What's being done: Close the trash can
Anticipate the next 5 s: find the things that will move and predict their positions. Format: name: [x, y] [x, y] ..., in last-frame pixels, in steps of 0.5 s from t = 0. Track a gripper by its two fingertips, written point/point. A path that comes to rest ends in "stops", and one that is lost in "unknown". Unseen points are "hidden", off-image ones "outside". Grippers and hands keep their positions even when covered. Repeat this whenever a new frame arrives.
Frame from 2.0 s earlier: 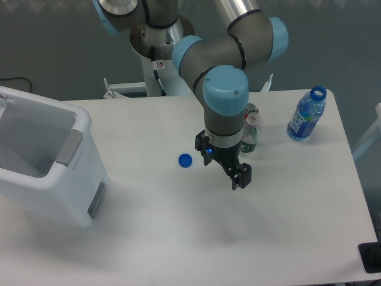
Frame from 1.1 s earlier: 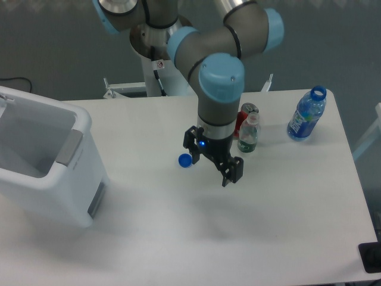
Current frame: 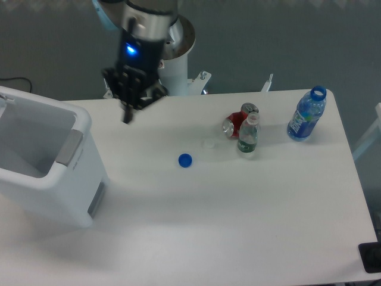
white trash can lid: hidden hidden hidden hidden hidden hidden hidden hidden hidden [2, 102] [9, 119]
gripper: [127, 119]/[127, 119] [55, 88]/[55, 88] [3, 50]/[3, 50] outside outside outside outside outside outside outside [22, 111]/[22, 111]

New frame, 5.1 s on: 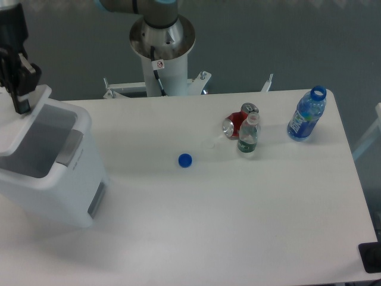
white trash can lid: [10, 121] [16, 127] [20, 131] [22, 134] stops
gripper: [24, 113]/[24, 113] [39, 126]/[39, 126] [45, 133]/[45, 133] [50, 142]/[50, 142] [54, 144]/[54, 144] [56, 147]/[56, 147] [57, 147]/[57, 147] [59, 148]/[58, 148] [130, 153]/[93, 142] [221, 172]/[182, 160] [277, 180]/[242, 164]

